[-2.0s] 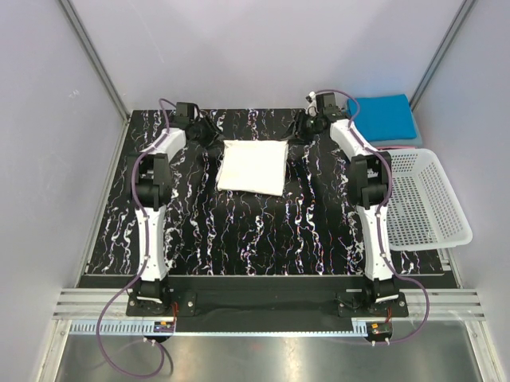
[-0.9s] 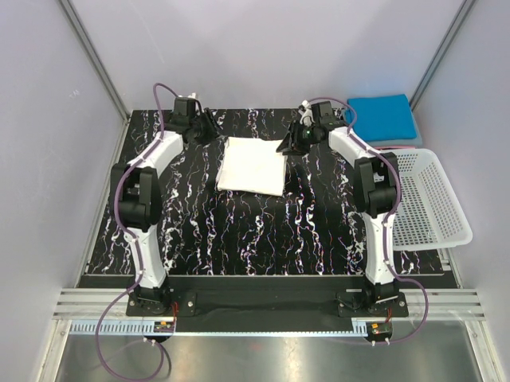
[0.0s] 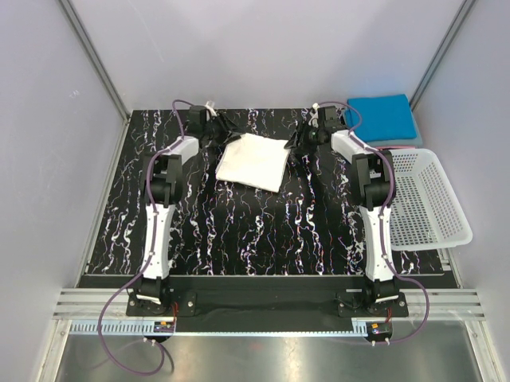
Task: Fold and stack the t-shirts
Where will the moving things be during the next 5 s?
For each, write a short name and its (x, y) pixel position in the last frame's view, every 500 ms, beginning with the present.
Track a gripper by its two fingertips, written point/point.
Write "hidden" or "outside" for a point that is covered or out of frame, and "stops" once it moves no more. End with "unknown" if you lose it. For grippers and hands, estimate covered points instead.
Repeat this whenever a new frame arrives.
folded white t-shirt: (253, 162) (253, 161) (256, 164) (256, 175) (256, 181) stops
robot's left gripper: (240, 136)/(245, 132) (232, 141)/(239, 137) (228, 171)/(234, 168) (226, 197)/(234, 193) (220, 168)/(231, 164) (227, 159)/(236, 157) (234, 156)/(234, 156) (228, 154)/(234, 150) (215, 155)/(223, 151) (227, 179)/(235, 176) (228, 185)/(235, 182)
robot's right gripper: (286, 148)/(294, 152) (282, 158)/(291, 163) (282, 176)/(282, 176) (286, 191)/(288, 191) (291, 174)/(300, 177) (287, 163)/(293, 165) (290, 162)/(290, 162) (290, 156)/(296, 160) (291, 154)/(302, 162) (282, 155)/(295, 161) (281, 160)/(293, 166)

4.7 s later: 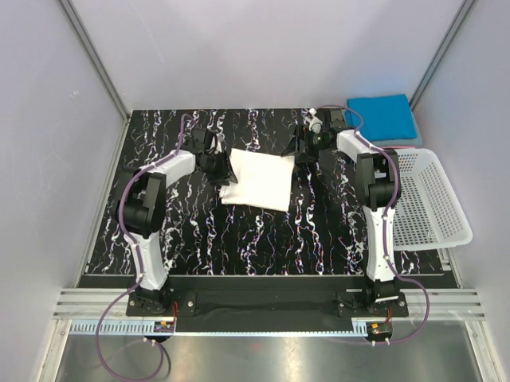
robot's right gripper: (282, 157)/(294, 163) (281, 162)/(292, 168) (281, 165)/(291, 172) (286, 164)/(299, 174) (284, 158)/(298, 168) (283, 160)/(297, 168) (284, 164)/(297, 171) (285, 164)/(297, 171) (285, 165)/(296, 172) (289, 170)/(294, 173) (296, 170)/(296, 170)

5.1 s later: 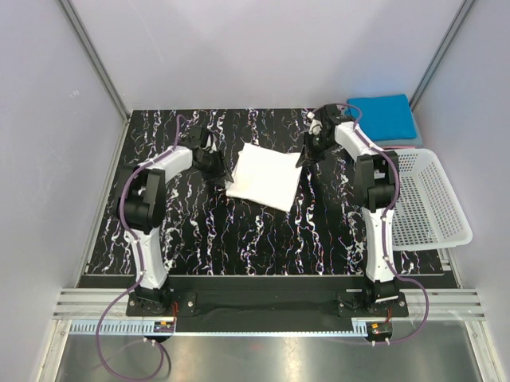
folded white t-shirt: (265, 177) (295, 158) (324, 140) (345, 127) (362, 117) (370, 112) (377, 108) (375, 109) (375, 108) (379, 103) (383, 102)
robot's left gripper: (226, 184)/(233, 181) (232, 206)/(241, 204) (237, 210)/(245, 207) (238, 207)/(246, 205) (239, 207)/(246, 205) (239, 206)/(247, 204) (239, 206)/(247, 204) (240, 208)/(247, 206) stops
robot's right gripper: (299, 167)/(299, 167) (319, 135)/(319, 135) (354, 115)/(354, 115) (372, 102)/(372, 102) (387, 97)/(387, 97) (387, 85)/(387, 85) (407, 84)/(407, 84) (409, 81)/(409, 81) (402, 82)/(402, 82) (405, 77)/(405, 77) (407, 74)/(407, 74)

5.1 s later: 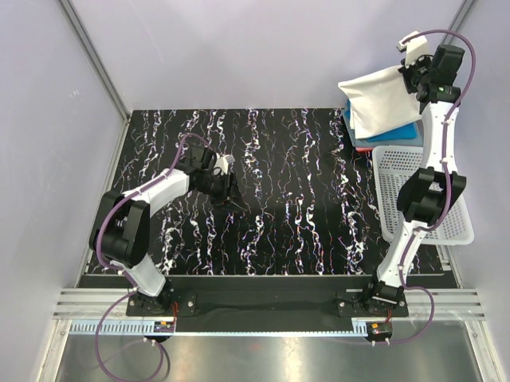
folded white t-shirt: (383, 102) (383, 102) (382, 96) (380, 104) (378, 110) (377, 110) (377, 111) (377, 111) (377, 111) stops
robot's right gripper: (406, 75)/(406, 75) (406, 74)/(406, 74) (403, 64)/(403, 64) (397, 70)/(397, 70) (408, 100)/(408, 100) (405, 85)/(421, 87) (409, 103)/(420, 114) (406, 117)/(413, 129) (408, 116)/(413, 126) (410, 125)/(410, 125) (420, 116)/(420, 116)

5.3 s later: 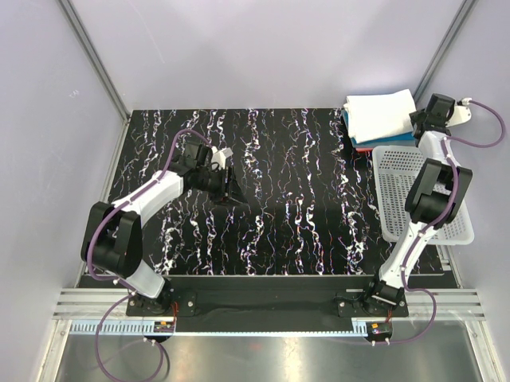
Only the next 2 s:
robot's left gripper: (240, 204)/(247, 202) (240, 204)/(247, 202) (240, 204)/(247, 202) (240, 200)/(248, 198) (227, 133)/(242, 138)
robot's right gripper: (416, 116)/(420, 124) (416, 118)/(418, 121) (405, 129)/(406, 131) (420, 100)/(425, 107) (362, 125)/(380, 141)

